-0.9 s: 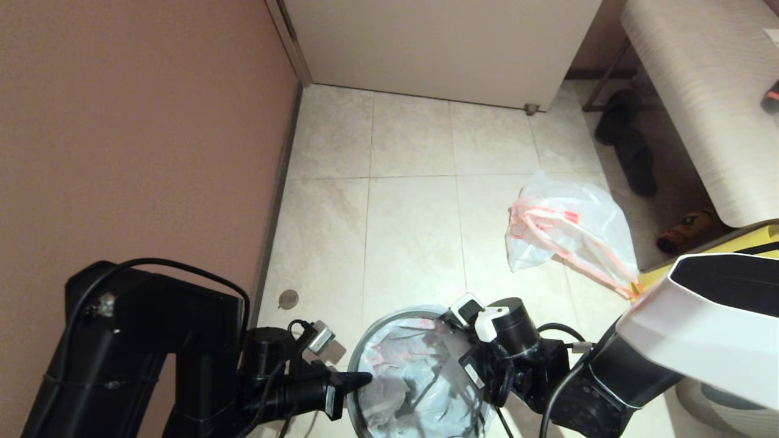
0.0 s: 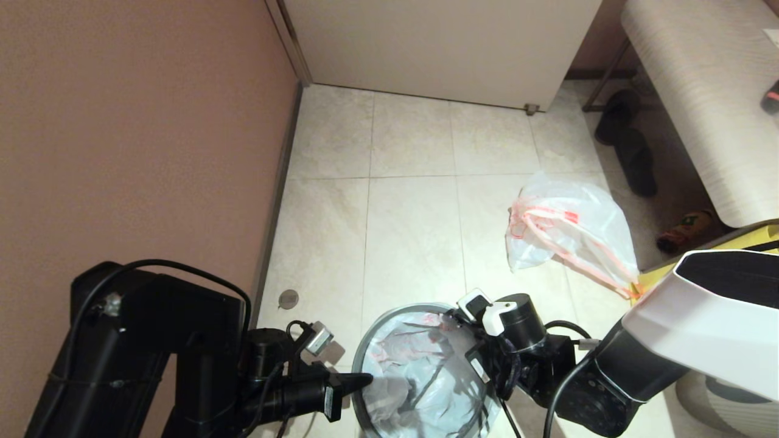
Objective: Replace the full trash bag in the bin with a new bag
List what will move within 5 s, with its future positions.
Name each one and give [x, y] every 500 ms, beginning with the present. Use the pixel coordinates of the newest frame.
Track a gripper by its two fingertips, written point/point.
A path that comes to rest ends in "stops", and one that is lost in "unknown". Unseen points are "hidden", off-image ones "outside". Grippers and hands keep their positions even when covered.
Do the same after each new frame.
gray retaining ring: [421, 378] [423, 375] [426, 379] [429, 382] [434, 383] stops
robot's left gripper: [366, 379]/[366, 379] [362, 370]/[362, 370] [347, 374]/[347, 375] [344, 375]/[345, 375] [344, 375]/[344, 376] [344, 375]/[344, 375] [344, 375]/[345, 376] [347, 377]/[347, 377] [365, 376]/[365, 377] [370, 376]/[370, 376] [372, 381]/[372, 382]
robot's right gripper: [486, 331]/[488, 330] [483, 332]/[485, 331] [494, 336]/[496, 335] [495, 342]/[496, 341] [490, 344]/[492, 342] [490, 346]/[492, 345] [477, 356]/[502, 335] [470, 367]/[507, 342] [488, 378]/[489, 378] [495, 383]/[496, 382] [495, 393]/[496, 392]

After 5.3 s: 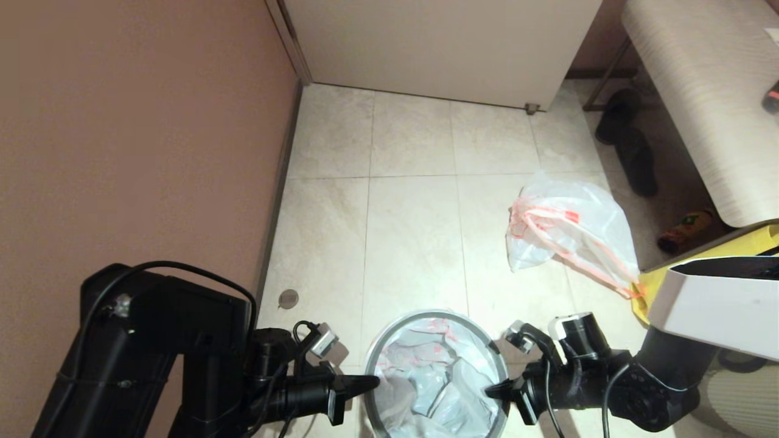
robot's left gripper: [372, 382]/[372, 382] [370, 361]/[370, 362] [347, 320]/[348, 320] [288, 272]/[289, 272] [117, 222]/[119, 222] outside outside outside outside stops
robot's right gripper: [496, 394]/[496, 393] [518, 364]/[519, 364] [600, 340]/[601, 339] [741, 305]/[743, 304] outside outside outside outside outside outside outside

